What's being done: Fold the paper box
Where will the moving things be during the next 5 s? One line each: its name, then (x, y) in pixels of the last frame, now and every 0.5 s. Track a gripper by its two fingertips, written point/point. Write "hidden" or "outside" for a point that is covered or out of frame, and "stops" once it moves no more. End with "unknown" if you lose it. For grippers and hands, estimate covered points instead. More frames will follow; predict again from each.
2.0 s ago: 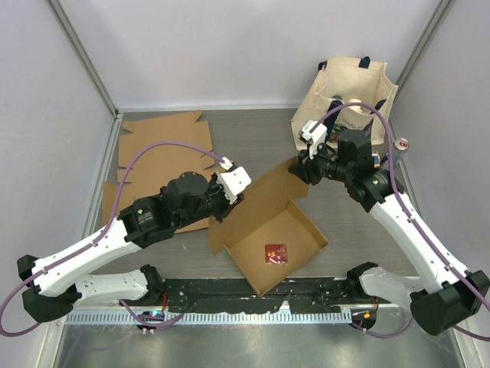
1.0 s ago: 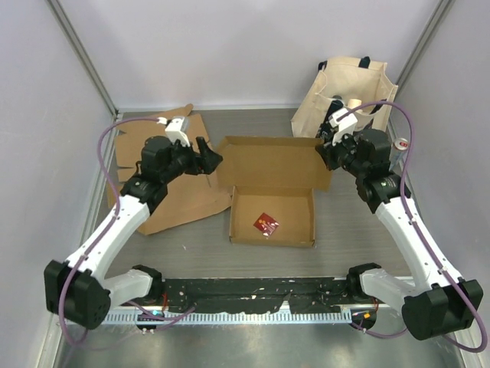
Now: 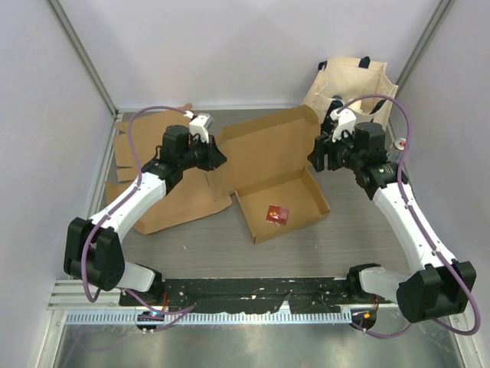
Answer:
brown cardboard box: (274, 172) (279, 175) (279, 175) (279, 174) (286, 159) (279, 167) (277, 181) (274, 188) (271, 193) (267, 197) (264, 200)
small red packet: (277, 215) (282, 217) (284, 218) (283, 217) (283, 205) (262, 205) (261, 211) (260, 216) (262, 212) (259, 208) (257, 204)
robot's left gripper: (225, 158)/(227, 159) (230, 162)/(232, 162) (231, 163)/(232, 164) (231, 162)/(232, 162) (240, 139)/(240, 139) (238, 139)/(239, 139) (235, 153)/(235, 153) (232, 162)/(233, 162) (229, 169)/(230, 169) (228, 172)/(228, 172) (229, 175)/(229, 175)
robot's right gripper: (310, 157)/(328, 150) (319, 149)/(332, 144) (318, 145)/(330, 141) (319, 133)/(321, 132) (329, 121)/(330, 121) (327, 147)/(327, 147) (324, 159)/(324, 159) (322, 166)/(322, 166) (314, 181)/(319, 183) (302, 210)/(315, 214) (279, 177)/(297, 171)

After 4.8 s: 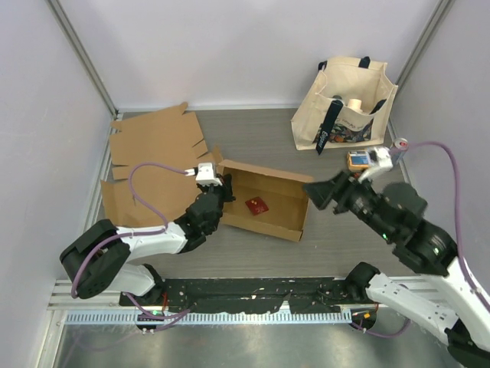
brown cardboard box: (264, 199) (263, 202) (264, 199) (268, 196) (268, 198) (268, 202) (270, 203) (270, 202) (273, 201) (279, 200) (284, 198)
robot's left gripper: (229, 174)/(229, 174) (228, 176)/(228, 176) (224, 179)/(225, 179) (193, 194)/(209, 193) (229, 185)/(242, 185) (244, 203)/(252, 203) (240, 212)/(250, 212) (229, 203)/(247, 203) (215, 190)/(233, 184) (224, 190)/(240, 185) (237, 189)/(253, 185)
robot's right gripper: (301, 185)/(317, 184) (257, 196)/(272, 178) (259, 183)/(262, 177) (258, 197)/(259, 195) (249, 234)/(261, 220) (277, 206)/(295, 205) (293, 221)/(310, 225) (298, 216)/(313, 222) (309, 204)/(316, 209) (321, 202)/(325, 206) (325, 203)/(327, 205)

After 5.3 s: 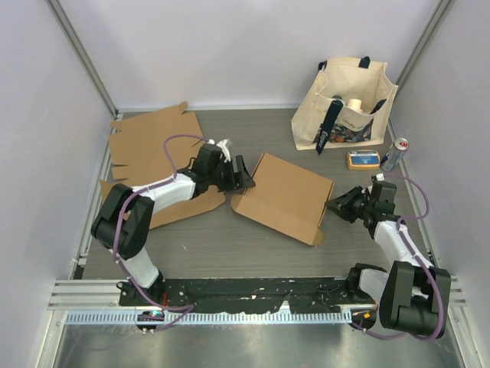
brown cardboard box: (286, 197) (285, 196) (288, 192) (292, 192) (295, 189) (296, 227) (297, 241) (296, 241) (293, 241) (287, 228) (281, 188)
robot's left gripper: (238, 187)/(254, 184) (243, 190)/(259, 186) (248, 185)/(263, 179) (256, 183)/(263, 177) (257, 189)/(264, 181) (243, 204)/(247, 198) (223, 202)/(235, 192) (224, 227)/(239, 219) (253, 207)/(268, 200) (256, 204)/(267, 198) (245, 166)/(259, 156)
robot's right gripper: (327, 204)/(328, 206) (328, 205)/(329, 206) (329, 205)/(329, 206) (332, 204)/(332, 205) (325, 193)/(340, 202) (274, 178)/(297, 166) (269, 209)/(291, 194) (303, 203)/(330, 208) (333, 219)/(353, 236) (317, 210)/(333, 224) (307, 171)/(327, 183)

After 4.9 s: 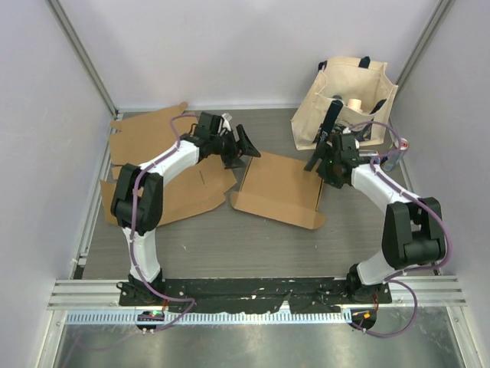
brown cardboard box: (281, 189) (280, 187) (284, 187) (287, 187) (289, 186) (292, 187) (295, 186) (296, 185) (294, 182) (287, 186) (283, 188)
robot's left gripper: (247, 166)/(261, 156) (239, 173)/(251, 165) (240, 171)/(255, 162) (243, 176)/(257, 166) (252, 178)/(264, 167) (256, 184)/(268, 173) (250, 183)/(265, 173) (267, 181)/(274, 170) (262, 179)/(268, 167) (251, 189)/(257, 172) (250, 192)/(254, 174)
robot's right gripper: (306, 169)/(326, 181) (315, 177)/(325, 185) (325, 181)/(328, 184) (330, 182)/(332, 185) (332, 182)/(333, 185) (336, 181)/(338, 184) (338, 181)/(339, 184) (337, 180)/(340, 185) (326, 165)/(343, 177) (258, 202)/(276, 181) (263, 212)/(275, 186)

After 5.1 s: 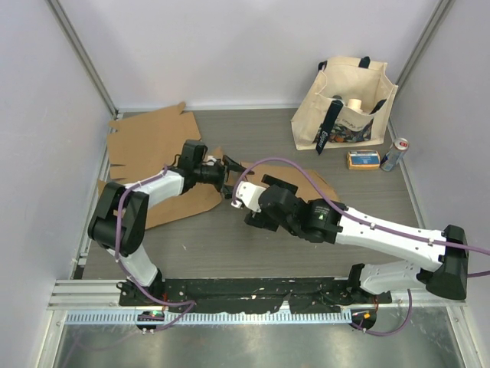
brown cardboard box: (283, 187) (283, 187) (281, 188) (286, 195) (298, 207) (289, 214) (279, 219) stops
robot's left gripper: (249, 192)/(254, 174) (248, 194)/(252, 175) (246, 194)/(250, 175) (235, 198)/(244, 178) (193, 207)/(212, 197) (196, 205)/(213, 200) (193, 209)/(209, 205) (204, 202)/(220, 198) (217, 182)/(229, 183) (229, 189)/(241, 195) (227, 190)/(234, 193)
robot's right gripper: (265, 212)/(276, 186) (265, 205)/(274, 181) (265, 202)/(273, 182) (264, 209)/(272, 187) (276, 208)/(285, 187) (265, 216)/(274, 196) (250, 221)/(257, 202) (246, 215)/(258, 190) (256, 214)/(270, 189) (260, 221)/(273, 196) (264, 224)/(277, 199)

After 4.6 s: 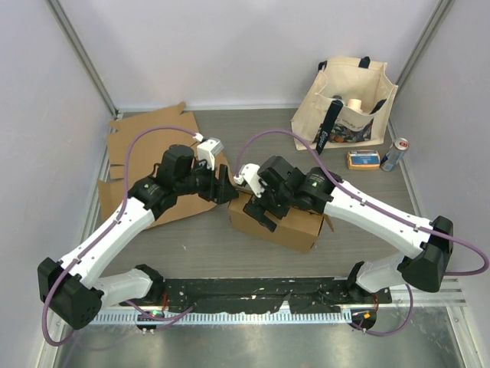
brown cardboard box: (277, 219) (277, 219) (275, 212) (275, 209) (275, 209) (275, 209) (274, 220) (271, 227) (269, 225) (269, 219) (267, 216)
robot's left gripper: (226, 189)/(239, 194) (227, 189)/(235, 192) (231, 189)/(231, 189) (231, 188)/(231, 188) (231, 190)/(232, 190) (231, 194)/(231, 194) (230, 193)/(231, 193) (227, 198)/(227, 198) (225, 196)/(225, 196) stops
robot's right gripper: (262, 223)/(275, 198) (265, 223)/(278, 198) (266, 219)/(280, 194) (268, 217)/(281, 192) (269, 216)/(282, 191) (269, 216)/(282, 191) (267, 206)/(290, 188) (305, 203)/(335, 197) (318, 208)/(332, 205) (319, 211)/(320, 211) (315, 210)/(316, 210)

